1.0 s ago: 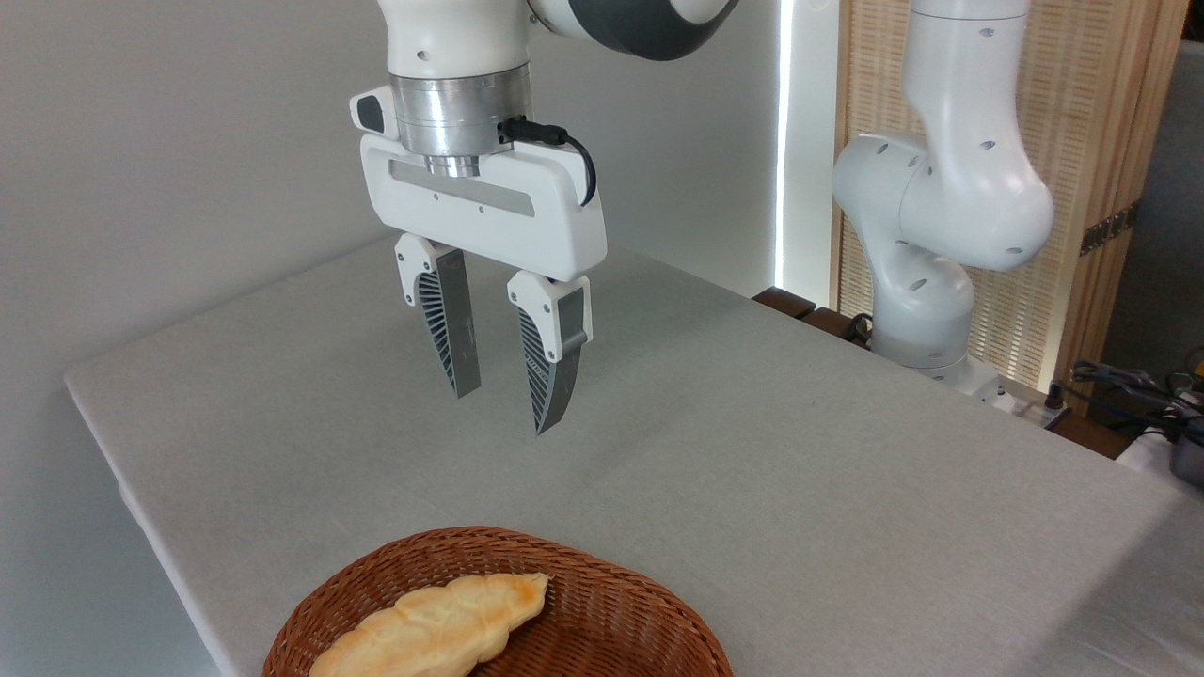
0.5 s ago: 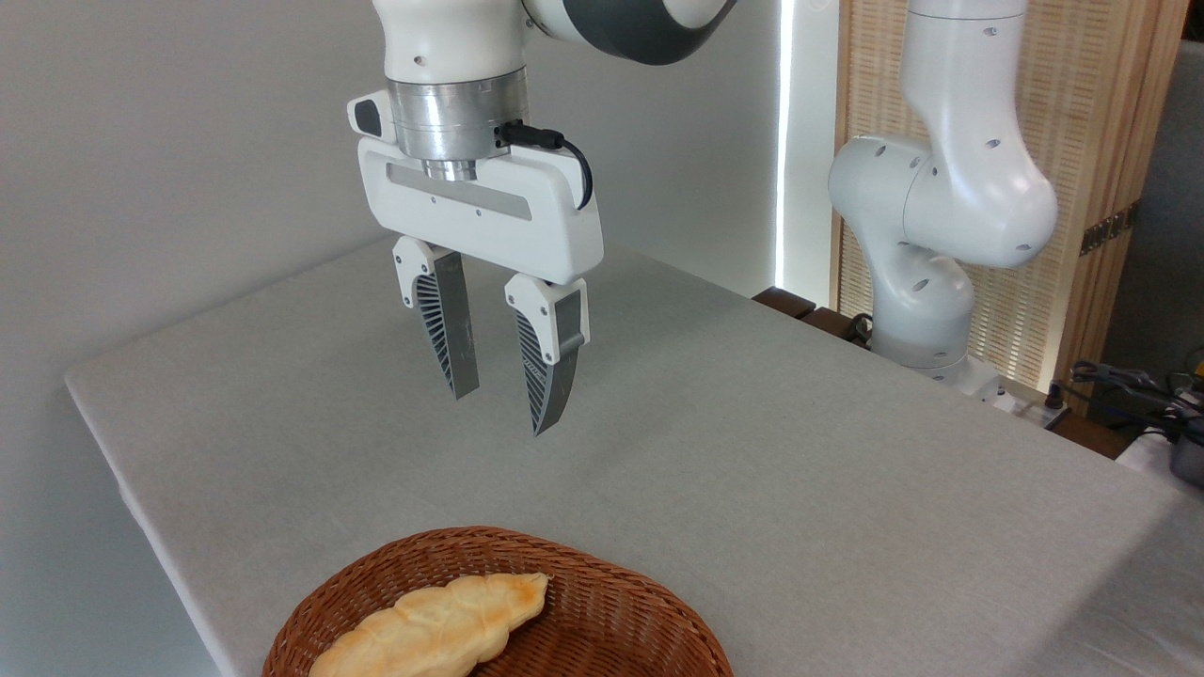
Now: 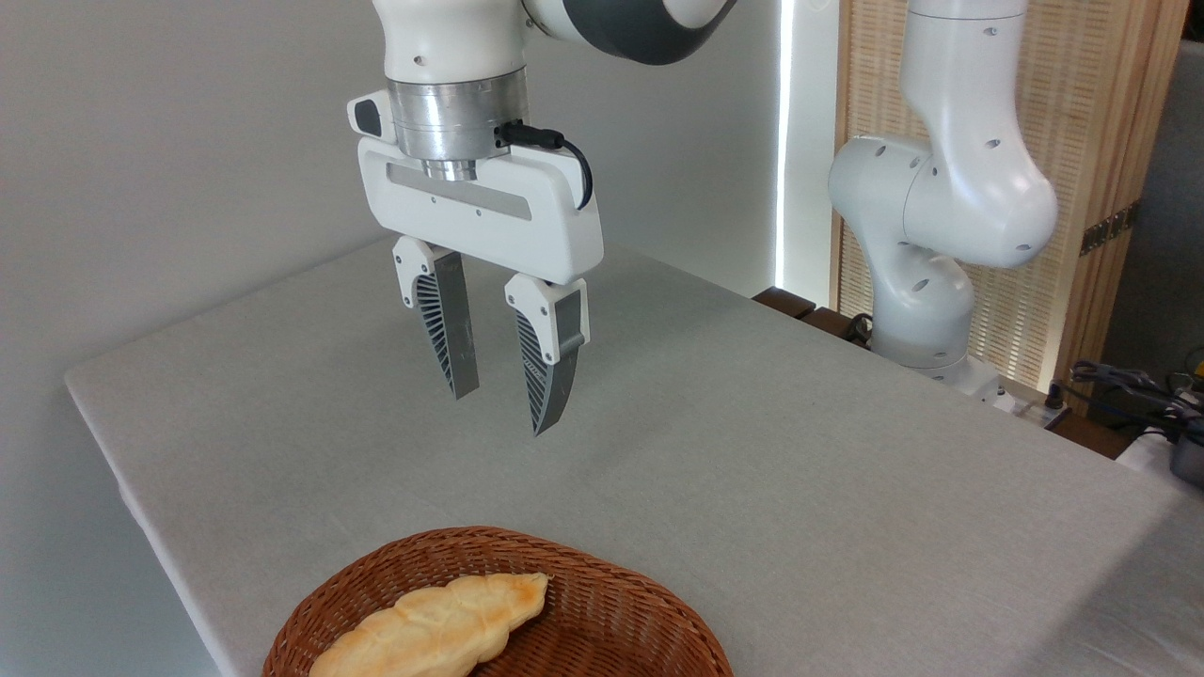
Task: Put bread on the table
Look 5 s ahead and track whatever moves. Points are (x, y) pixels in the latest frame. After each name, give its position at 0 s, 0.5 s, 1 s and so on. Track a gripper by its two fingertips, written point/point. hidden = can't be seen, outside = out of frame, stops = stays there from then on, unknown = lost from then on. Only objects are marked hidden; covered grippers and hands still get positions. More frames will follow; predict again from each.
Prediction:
golden bread loaf: (427, 632) (427, 632) (427, 632) (427, 632) (427, 632) (427, 635) (427, 638) (421, 634) (416, 574) (454, 517) (502, 466)
robot gripper: (467, 395)/(542, 433) (467, 397)/(544, 434) (440, 446)/(514, 490) (439, 515)/(500, 572) (437, 583)/(495, 644) (441, 593)/(489, 646) (444, 604)/(484, 649) (435, 599)/(471, 638) (428, 532)/(459, 562) (462, 478)/(489, 505) (506, 432)/(529, 456)

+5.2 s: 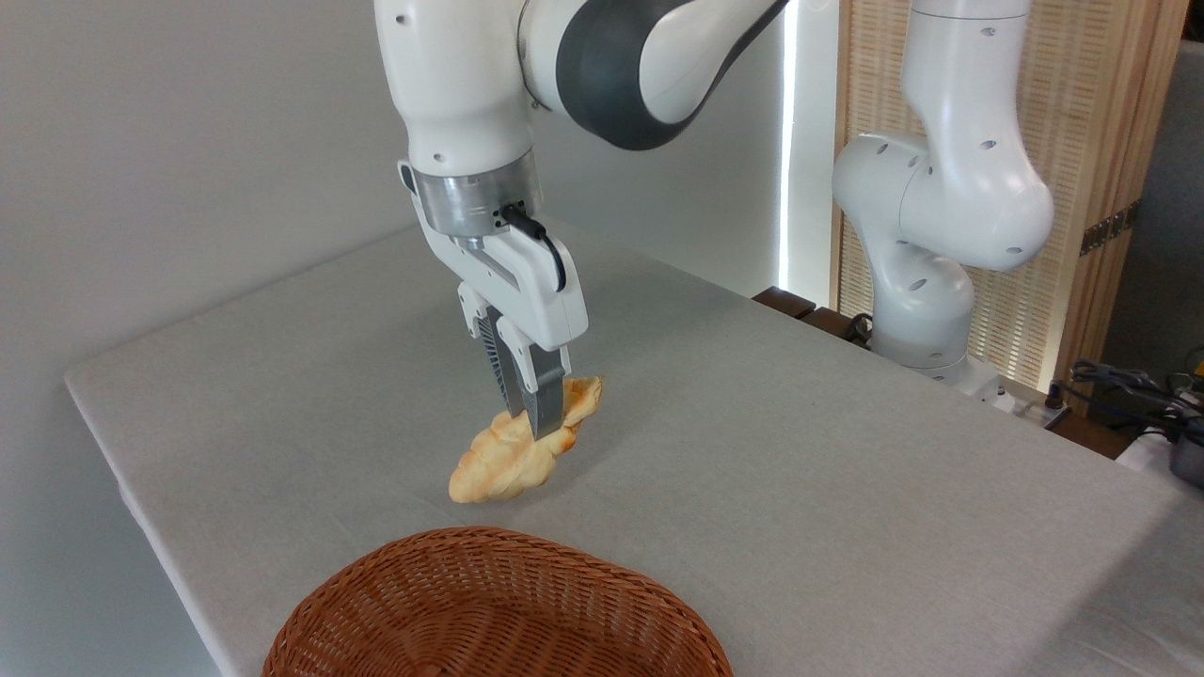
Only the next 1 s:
golden bread loaf: (521, 446) (541, 457) (563, 468)
robot gripper: (523, 414)/(546, 436) (508, 400)/(540, 433) (487, 380)/(530, 427)

